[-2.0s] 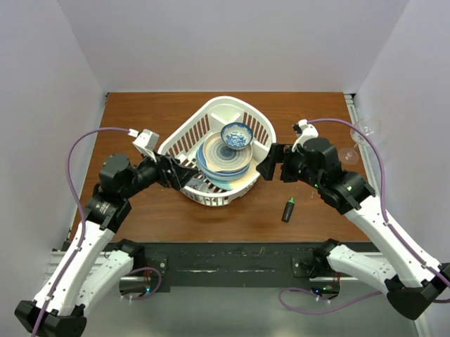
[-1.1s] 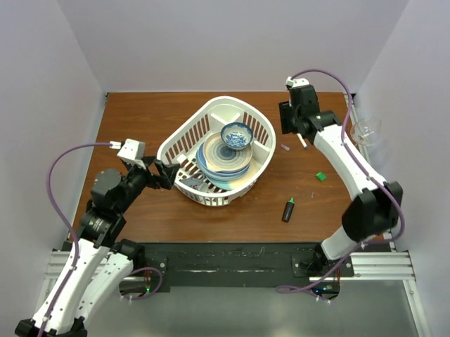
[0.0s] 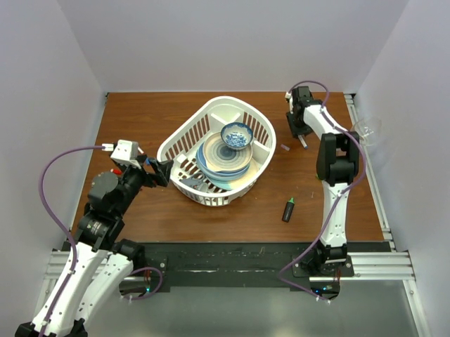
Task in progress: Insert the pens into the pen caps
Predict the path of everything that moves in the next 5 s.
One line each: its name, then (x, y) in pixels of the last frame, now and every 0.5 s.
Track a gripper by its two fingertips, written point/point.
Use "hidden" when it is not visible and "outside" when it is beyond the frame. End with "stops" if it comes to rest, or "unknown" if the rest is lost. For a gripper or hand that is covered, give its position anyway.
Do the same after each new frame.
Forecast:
white pen with blue tip: (301, 139) (299, 140) (295, 137) (263, 139) (215, 148) stops
robot's left gripper: (147, 155)/(172, 160) (147, 155)/(171, 160) (156, 148)/(177, 152) (182, 148)/(197, 151) (180, 146)/(197, 148) (153, 151)/(174, 153) (145, 151)/(168, 153) (143, 151)/(165, 153) (141, 152)/(164, 152) (147, 152)/(169, 152) (165, 143)/(184, 140)
robot's right gripper: (298, 136)/(305, 134) (299, 140)/(300, 140) (303, 145)/(303, 145) (251, 144)/(251, 144) (230, 152)/(231, 152) (214, 148)/(222, 147) (210, 144)/(217, 144) (212, 147)/(218, 147) (213, 148)/(214, 148) (211, 145)/(211, 145) (211, 143)/(211, 143)

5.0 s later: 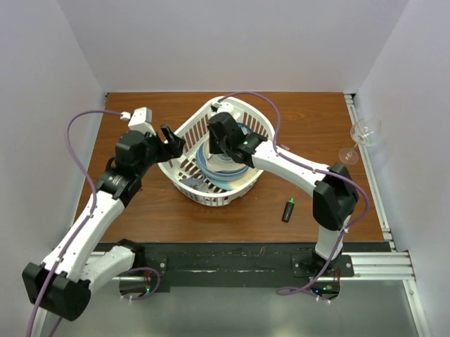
white pen with blue tip: (212, 146) (213, 148) (213, 149) (213, 149) (213, 150) (213, 148) (212, 141) (210, 136) (205, 132) (205, 149) (205, 166)
robot's left gripper: (165, 144)/(184, 141) (158, 144)/(178, 142) (150, 151)/(171, 149) (150, 152)/(171, 150) (150, 152)/(171, 150) (160, 147)/(180, 145) (176, 139)/(192, 137) (192, 130)/(204, 128) (202, 129)/(209, 128) (211, 139)/(211, 139) (212, 163)/(212, 163)
robot's right gripper: (211, 143)/(211, 143) (208, 144)/(213, 143) (214, 147)/(219, 147) (214, 149)/(219, 149) (215, 149)/(217, 149) (213, 146)/(214, 146) (213, 141)/(214, 141) (209, 138)/(211, 138) (205, 137)/(206, 137) (207, 146)/(214, 142) (222, 156)/(225, 140)

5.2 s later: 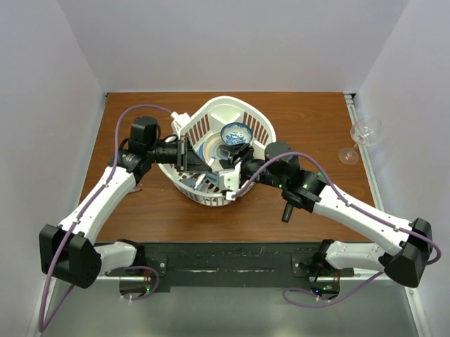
white pen with blue tip: (205, 173) (202, 177) (201, 178) (200, 178) (199, 175) (201, 166) (203, 157) (213, 151) (223, 146) stops
robot's left gripper: (211, 169)/(211, 169) (211, 170)/(211, 170) (210, 171)/(210, 171) (208, 174)/(208, 173) (206, 172)/(210, 171) (184, 129)/(193, 124) (134, 133)/(148, 126) (143, 147)/(153, 142) (150, 154)/(150, 154) (145, 158)/(145, 158) (142, 164)/(142, 164)
robot's right gripper: (219, 160)/(219, 148) (210, 168)/(207, 160) (209, 168)/(207, 163) (206, 168)/(204, 165) (206, 166)/(206, 166) (208, 172)/(208, 172) (204, 165)/(204, 165) (215, 164)/(215, 164) (221, 160)/(221, 160) stops

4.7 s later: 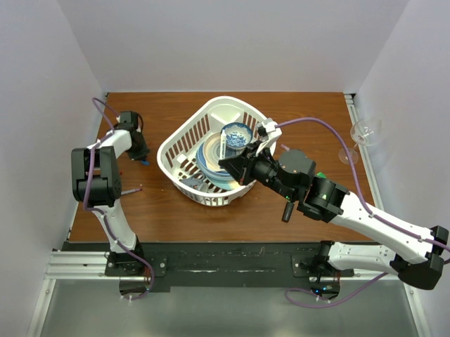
white pen with blue tip: (223, 146) (223, 146) (224, 148) (226, 148) (225, 151) (201, 164) (178, 168) (173, 166) (172, 163) (171, 160) (170, 155)
blue pen cap: (145, 162) (147, 166) (147, 166) hidden hidden (160, 136) (163, 131) (166, 132) (166, 136) stops
robot's left gripper: (143, 158)/(143, 158) (142, 166)/(142, 166) (141, 164)/(148, 163) (147, 167)/(151, 166) (147, 167)/(149, 167) (151, 142)/(153, 141) (166, 131)/(167, 131) (167, 133)/(168, 134) (167, 137)/(168, 137) (167, 139)/(169, 139) (167, 143)/(169, 143)
robot's right gripper: (221, 160)/(221, 160) (221, 160)/(221, 160) (222, 162)/(222, 162) (224, 161)/(224, 161) (225, 163)/(225, 163) (206, 176)/(206, 175) (179, 183)/(179, 183) (175, 179)/(175, 178) (175, 177)/(175, 177) (174, 174)/(174, 174) (172, 171)/(173, 171)

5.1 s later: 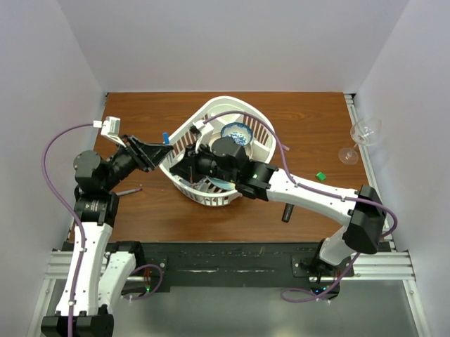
white pen with blue tip: (169, 154) (169, 149) (169, 147) (174, 150) (178, 154) (182, 156) (184, 160) (184, 161) (184, 161) (189, 161) (192, 162)
blue pen cap: (166, 138) (167, 132) (167, 130) (171, 135) (175, 140) (179, 142) (181, 146) (180, 148) (181, 148) (185, 149) (187, 150)
robot's left gripper: (166, 145)/(171, 146) (170, 147)/(174, 148) (173, 145)/(174, 145) (177, 150)/(178, 151) (181, 154)/(181, 155) (177, 147)/(182, 154) (177, 140)/(180, 149) (178, 138)/(180, 145) (181, 142)/(182, 144) (187, 144)/(187, 144) (189, 147)/(189, 147)
robot's right gripper: (172, 168)/(173, 168) (173, 163)/(173, 163) (174, 162)/(174, 162) (175, 166)/(180, 161) (174, 164)/(175, 164) (179, 166)/(180, 166) (181, 173)/(182, 172) (181, 174)/(182, 173) (181, 175)/(182, 174) (188, 169)/(188, 168) (192, 169)/(193, 168)

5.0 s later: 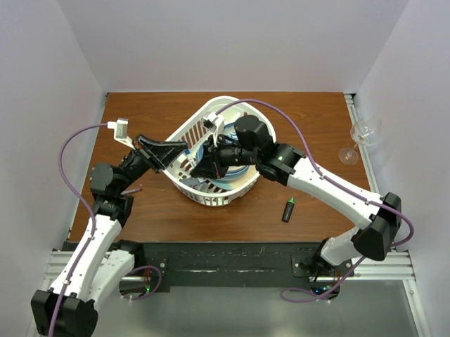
white pen with blue tip: (192, 162) (195, 163) (195, 164) (203, 154) (211, 143) (224, 129) (272, 133) (302, 160) (302, 167) (303, 174) (303, 174)
blue pen cap: (187, 150) (192, 151) (193, 152) (200, 142) (209, 131) (222, 117) (265, 117) hidden hidden hidden hidden
robot's left gripper: (189, 147)/(189, 147) (195, 149)/(195, 149) (196, 152)/(196, 152) (198, 153)/(198, 153) (197, 153)/(197, 153) (209, 131)/(216, 135) (185, 126)/(205, 135) (147, 151)/(173, 155) (131, 155)/(159, 154) stops
robot's right gripper: (192, 169)/(193, 168) (193, 170)/(194, 169) (195, 171)/(196, 170) (196, 172)/(197, 171) (198, 173)/(198, 172) (221, 139)/(222, 138) (272, 139)/(274, 138) (301, 161)/(303, 161) (301, 172)/(303, 172) (301, 175)/(305, 175) (299, 172)/(307, 173)

